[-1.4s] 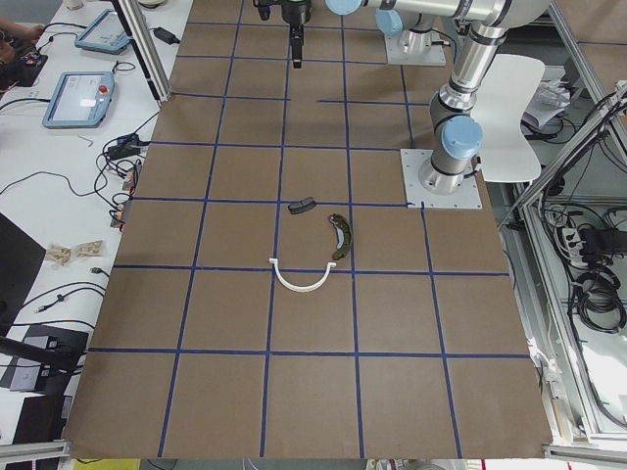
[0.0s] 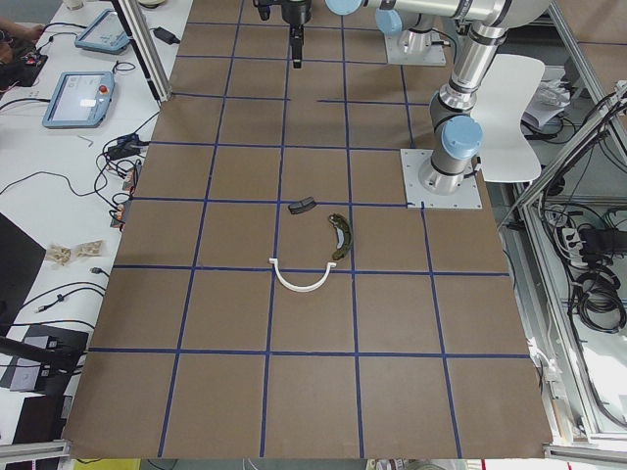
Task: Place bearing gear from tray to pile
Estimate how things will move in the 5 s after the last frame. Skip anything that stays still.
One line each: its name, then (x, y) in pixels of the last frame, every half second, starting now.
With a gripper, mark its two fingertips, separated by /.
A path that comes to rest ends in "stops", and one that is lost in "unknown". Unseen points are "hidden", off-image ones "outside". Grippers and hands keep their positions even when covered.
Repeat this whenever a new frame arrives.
robot's left gripper: (297, 68)/(297, 48) (297, 68)/(297, 48) (297, 68)/(297, 48) (297, 68)/(297, 48) (297, 68)/(297, 48) (297, 68)/(297, 48) (297, 69)/(297, 49) (293, 71)/(292, 51) (280, 78)/(280, 60) (280, 94)/(282, 78) (282, 104)/(285, 88)
robot's right gripper: outside outside outside outside (309, 25)/(311, 21) (294, 81)/(297, 78) (287, 98)/(293, 91) (285, 59)/(293, 47) (294, 5)/outside outside outside

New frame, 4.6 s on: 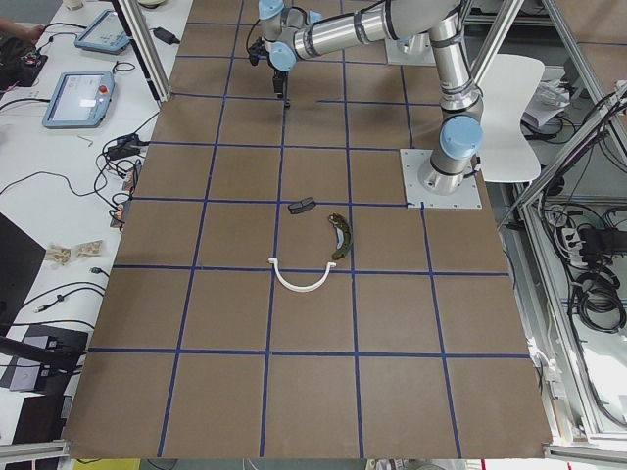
small black bearing gear: (287, 104) (287, 104) (287, 104) (283, 109) (279, 114) (277, 131) (281, 171) (284, 211) (285, 226) stops
robot's left gripper: (282, 97)/(284, 81) (283, 106)/(286, 90) (286, 108)/(289, 93) (287, 108)/(290, 96) (285, 108)/(285, 103) (275, 126)/(275, 122) (279, 180)/(279, 175) (286, 220)/(286, 214) (286, 227)/(287, 215) (272, 208)/(275, 186) (268, 174)/(272, 154)
robot's right gripper: outside outside outside outside outside outside outside (308, 5)/(309, 3) (296, 63)/(297, 61) (292, 96)/(295, 94) (278, 85)/(285, 76)

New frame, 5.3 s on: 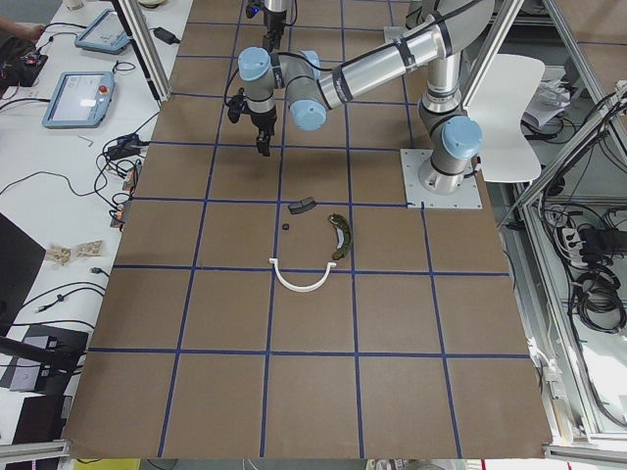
small black bearing gear: hidden (291, 106) (291, 106) (291, 106) (290, 106) (290, 107) (291, 142) (292, 186) (294, 223) (291, 238) (284, 238)
robot's left gripper: (268, 151)/(272, 132) (278, 122)/(280, 105) (286, 110)/(287, 95) (290, 113)/(288, 99) (292, 112)/(291, 103) (290, 109)/(289, 105) (282, 129)/(282, 125) (290, 174)/(291, 168) (299, 229)/(301, 222) (296, 242)/(297, 235) (285, 237)/(286, 231)
robot's right gripper: (268, 55)/(276, 42) outside outside outside outside outside stops

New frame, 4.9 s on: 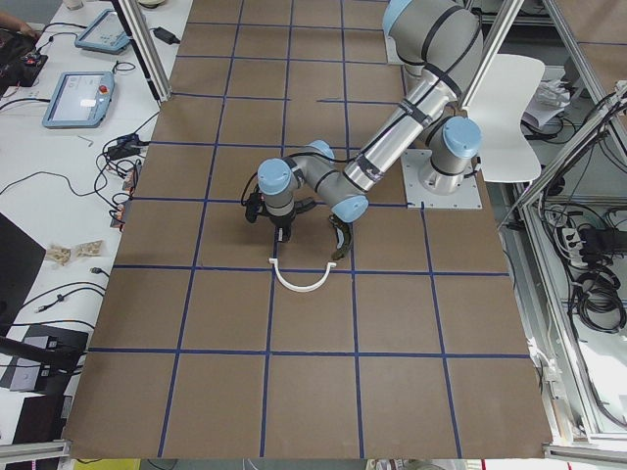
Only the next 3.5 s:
robot's left gripper: (287, 238)/(288, 232) (282, 235)/(283, 229) (282, 236)/(284, 223) (270, 203)/(274, 186) (272, 139)/(275, 121) (295, 76)/(298, 58) (300, 66)/(302, 46) (298, 64)/(299, 43)

